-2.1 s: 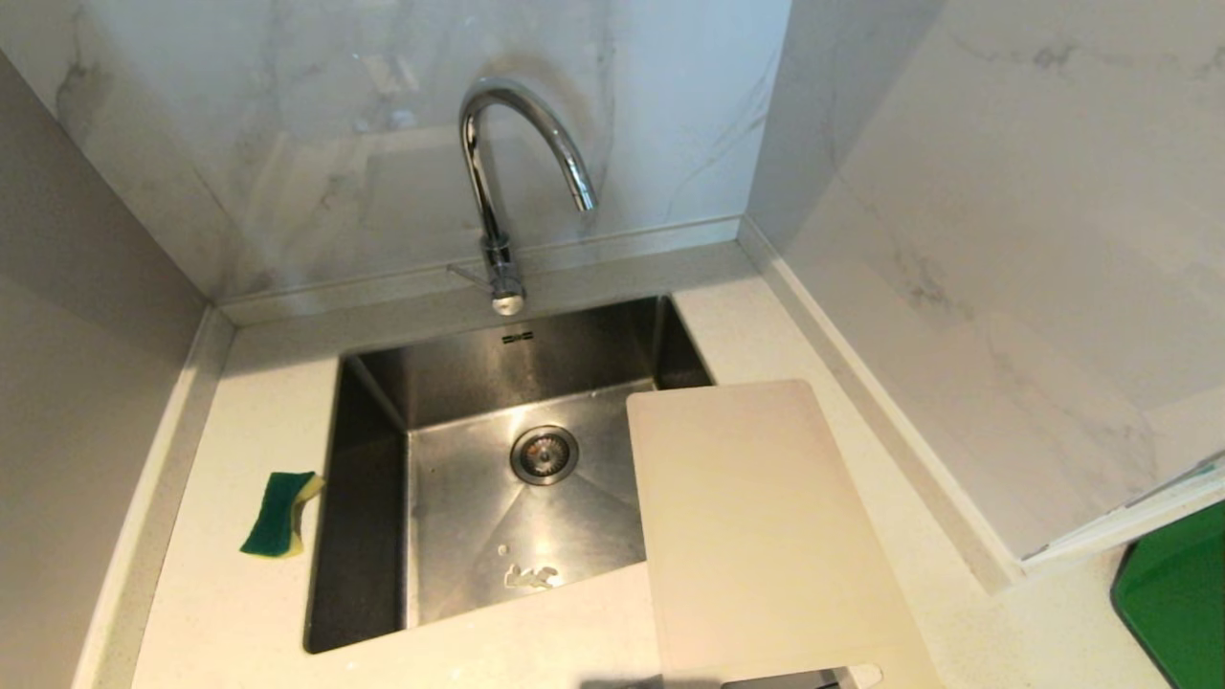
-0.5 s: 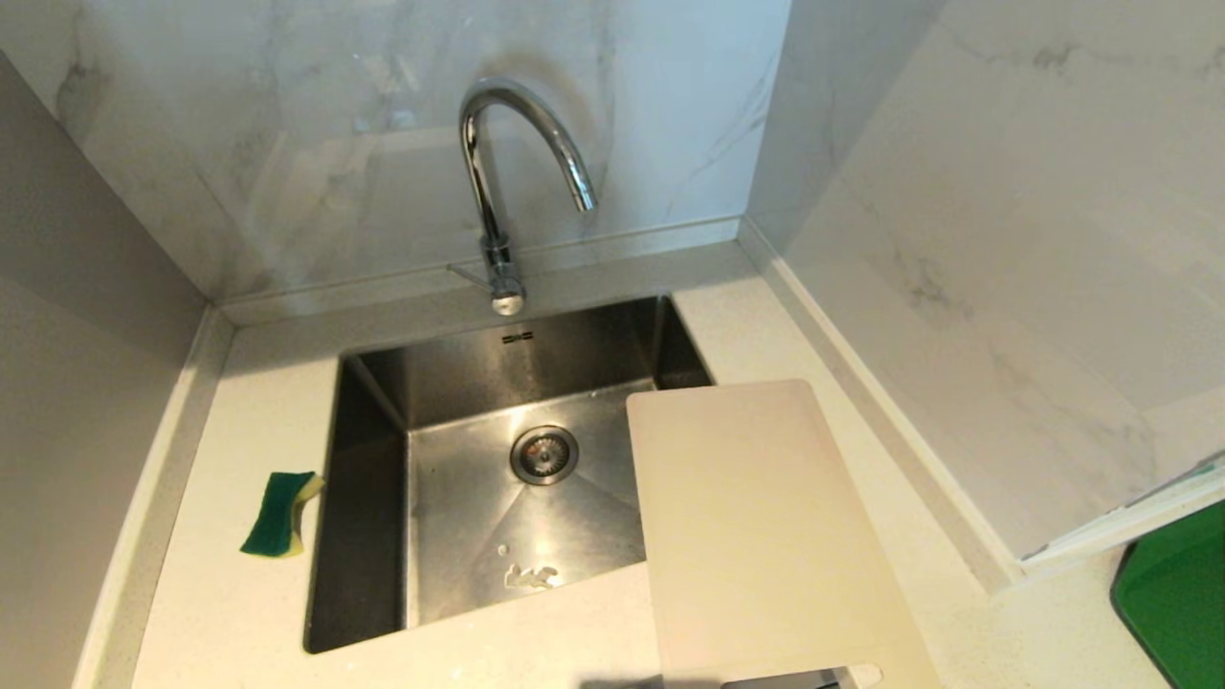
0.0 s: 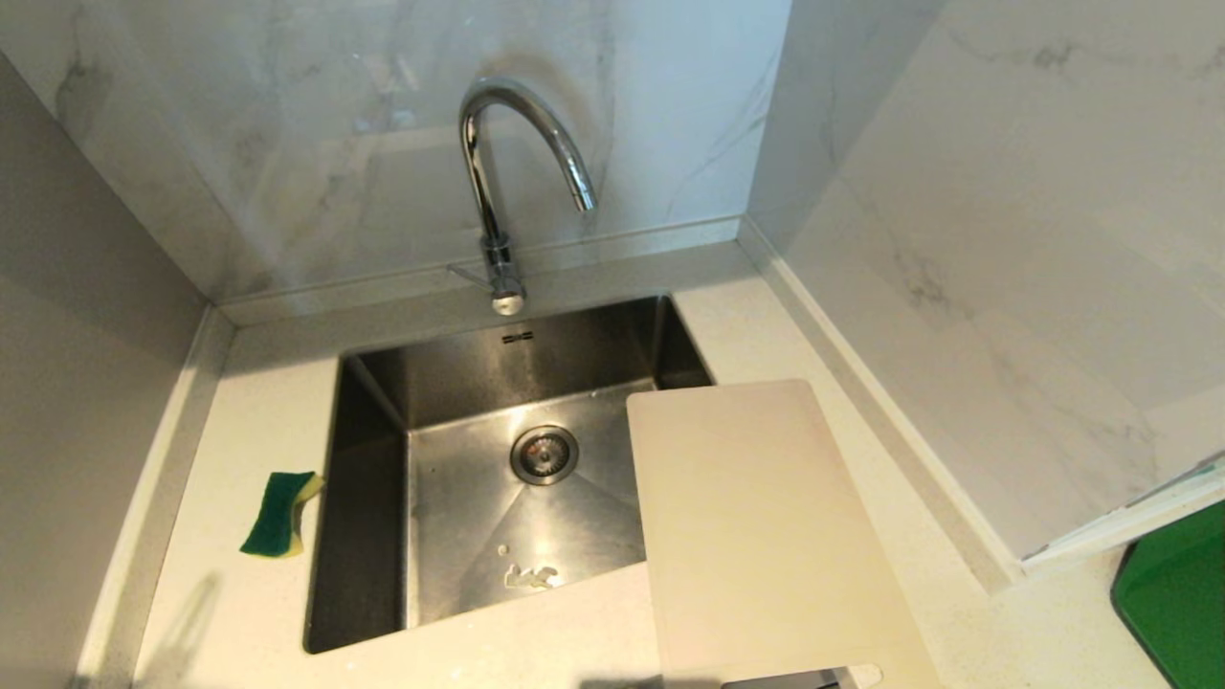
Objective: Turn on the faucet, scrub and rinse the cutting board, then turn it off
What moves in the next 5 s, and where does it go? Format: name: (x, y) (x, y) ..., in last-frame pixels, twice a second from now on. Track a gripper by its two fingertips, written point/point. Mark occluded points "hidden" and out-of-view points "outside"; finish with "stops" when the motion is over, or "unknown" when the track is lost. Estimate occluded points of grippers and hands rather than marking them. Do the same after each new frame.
robot's left gripper: outside outside outside outside (137, 108)/(140, 108) (337, 227)/(339, 226) (428, 244)/(429, 243) (467, 274)/(468, 273) (482, 284)/(483, 283) (483, 290)/(484, 289) (485, 296)/(486, 295)

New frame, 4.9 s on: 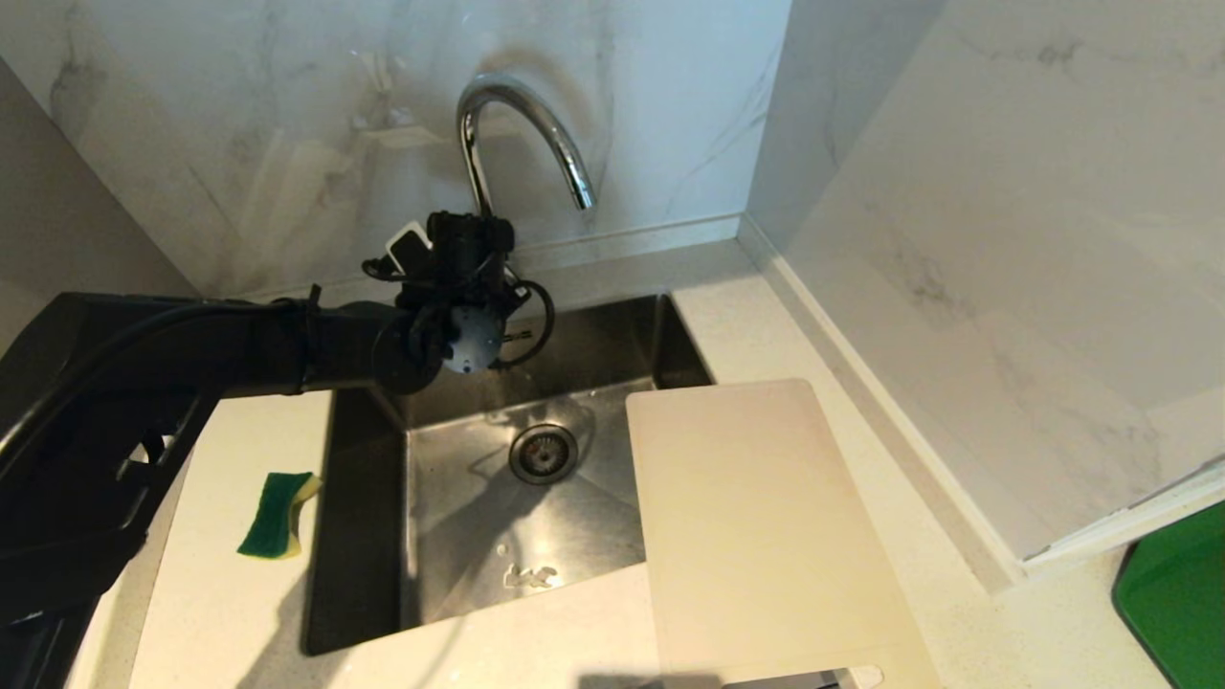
robot's left gripper: (483, 294)/(485, 293) (486, 298)/(487, 297) (477, 292)/(493, 280) (450, 296)/(496, 260) (433, 310)/(489, 267) (423, 313)/(482, 265) (417, 312)/(476, 263) (414, 314)/(472, 264) (412, 316)/(469, 268) (411, 320)/(469, 274) (419, 334)/(480, 290)

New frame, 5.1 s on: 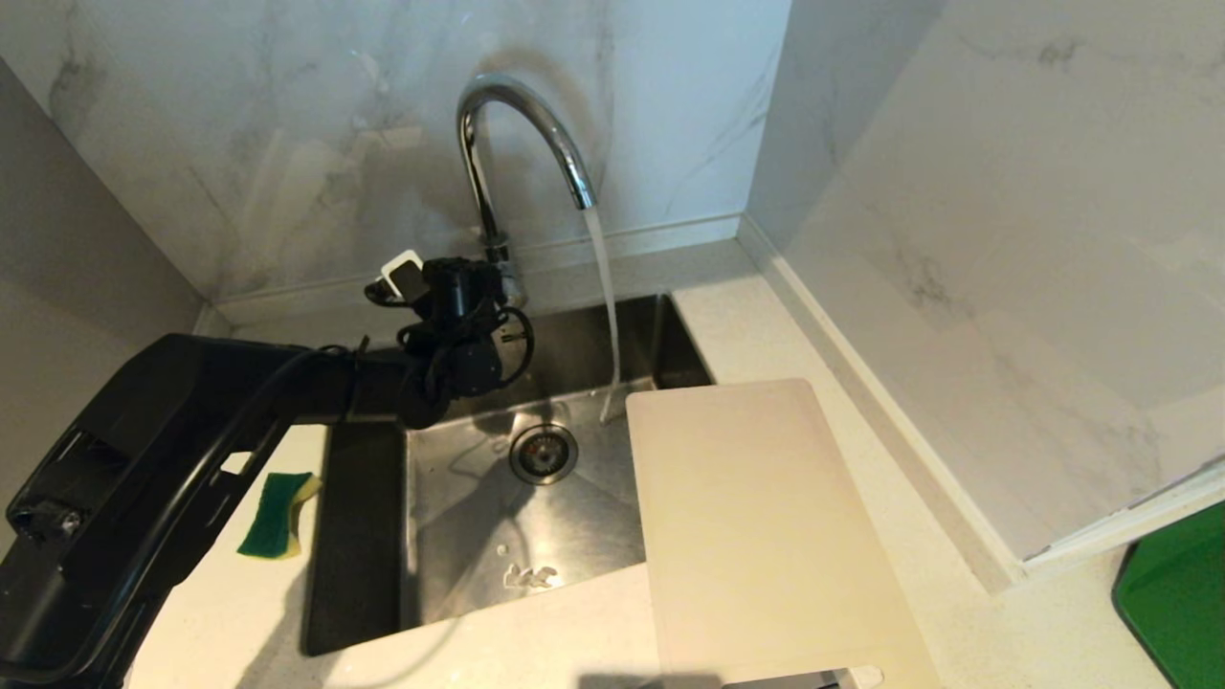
robot's left gripper: (421, 336)/(482, 292) (430, 348)/(490, 304) (427, 330)/(484, 280) (426, 320)/(490, 270) (378, 318)/(459, 284) (360, 320)/(410, 305) (404, 352)/(405, 352) (340, 356)/(341, 356) (273, 408)/(275, 408) (244, 489)/(246, 489) (224, 535)/(226, 535)

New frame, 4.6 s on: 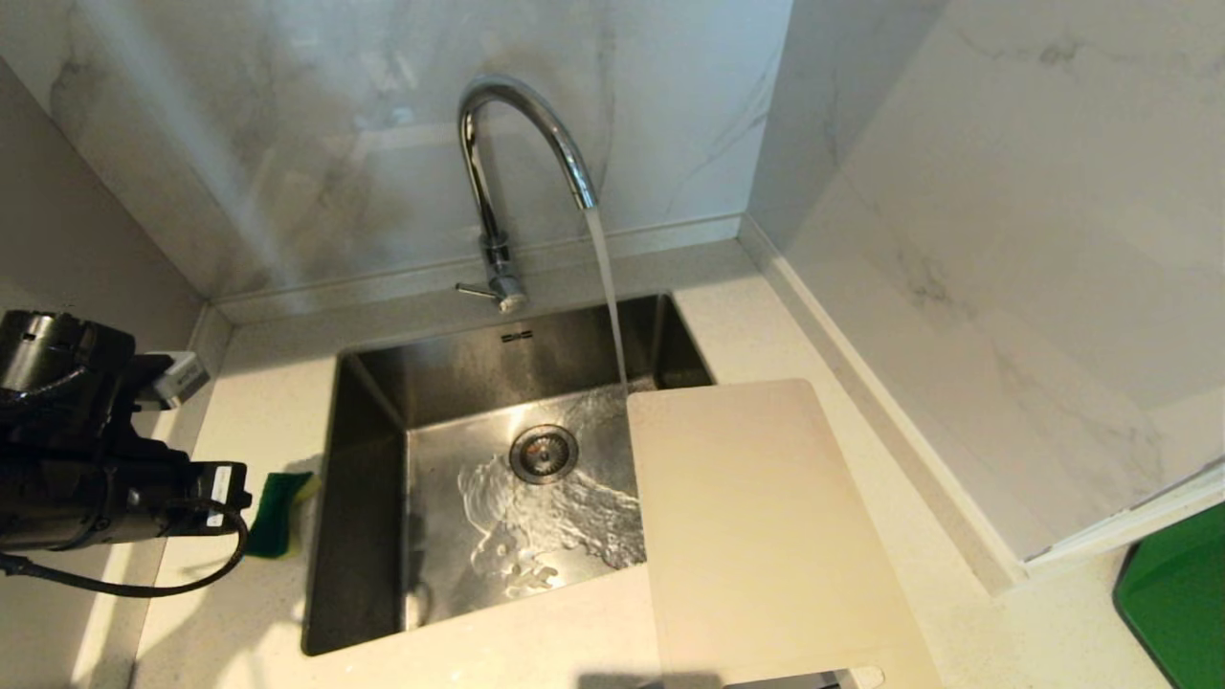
robot's left gripper: (239, 500)/(241, 500) (223, 537)/(225, 537) (232, 531)/(234, 531) (237, 528)/(239, 528) (225, 543)/(227, 543) (225, 568)/(228, 568) (229, 569)/(231, 569) (230, 545)/(281, 540) (232, 519)/(311, 509) (246, 516)/(330, 501) (248, 517)/(333, 498)

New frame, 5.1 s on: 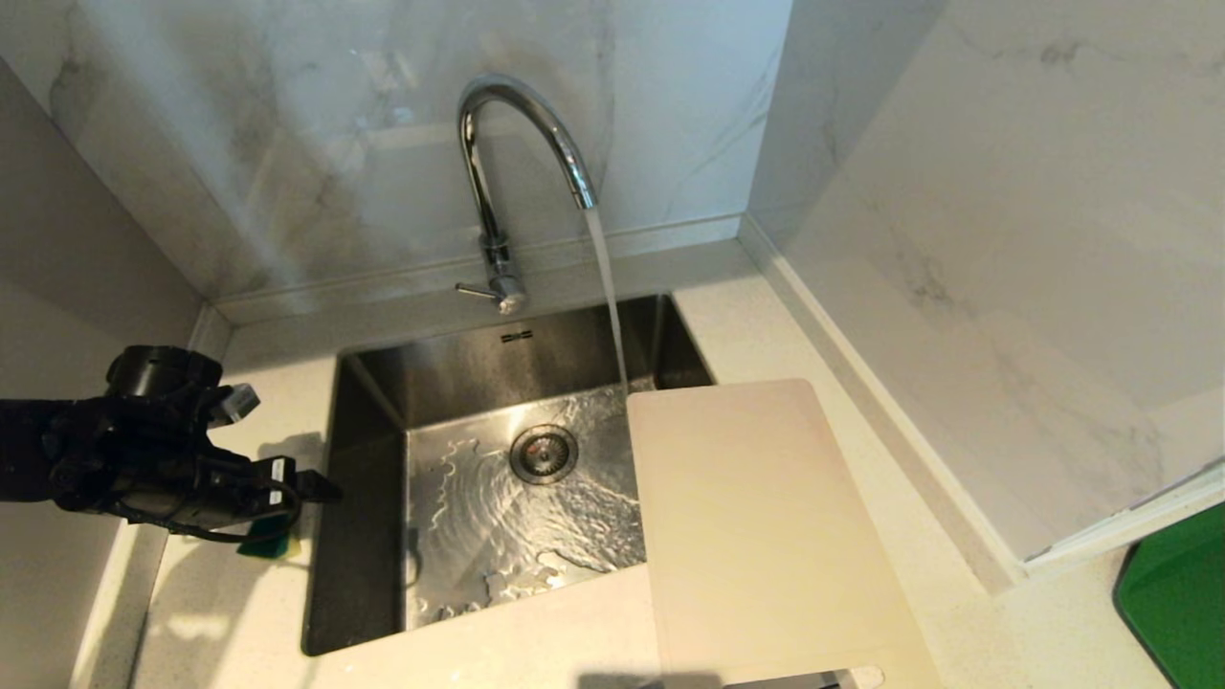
green and yellow sponge: (281, 515) (281, 515) (281, 515) (281, 515) (281, 515) (283, 513) (259, 462) (157, 302) hidden hidden hidden
robot's left gripper: (250, 516)/(335, 496) (251, 513)/(337, 493) (252, 512)/(338, 492) (256, 513)/(341, 493) (270, 514)/(322, 503) (293, 506)/(296, 506) (284, 480)/(287, 480) (181, 303)/(184, 302) outside outside outside

